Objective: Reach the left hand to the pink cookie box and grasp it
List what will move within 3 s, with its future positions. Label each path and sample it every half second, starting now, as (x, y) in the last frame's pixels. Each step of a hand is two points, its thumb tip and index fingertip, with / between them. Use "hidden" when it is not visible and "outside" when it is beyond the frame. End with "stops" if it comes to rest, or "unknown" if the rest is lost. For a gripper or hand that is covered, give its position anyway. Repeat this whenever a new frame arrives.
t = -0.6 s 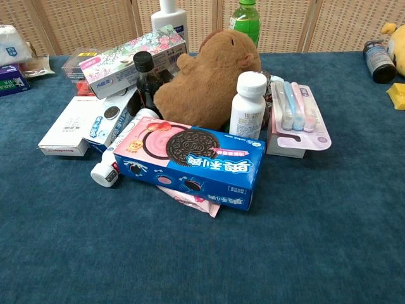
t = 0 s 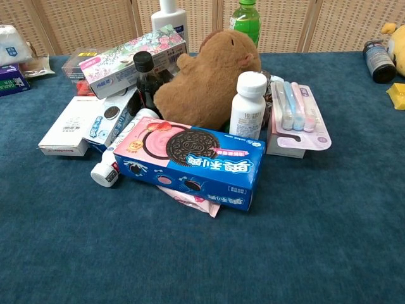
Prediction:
pink and blue Oreo cookie box: (189, 163) (189, 163) (189, 163) (189, 163) (180, 151) (175, 86) (177, 34)
five-fingered robot hand: outside (54, 155)/(118, 77) (132, 184)/(188, 117) (149, 192)/(202, 124) (145, 176)/(185, 116) (137, 119)/(177, 52) (134, 73)/(177, 0)

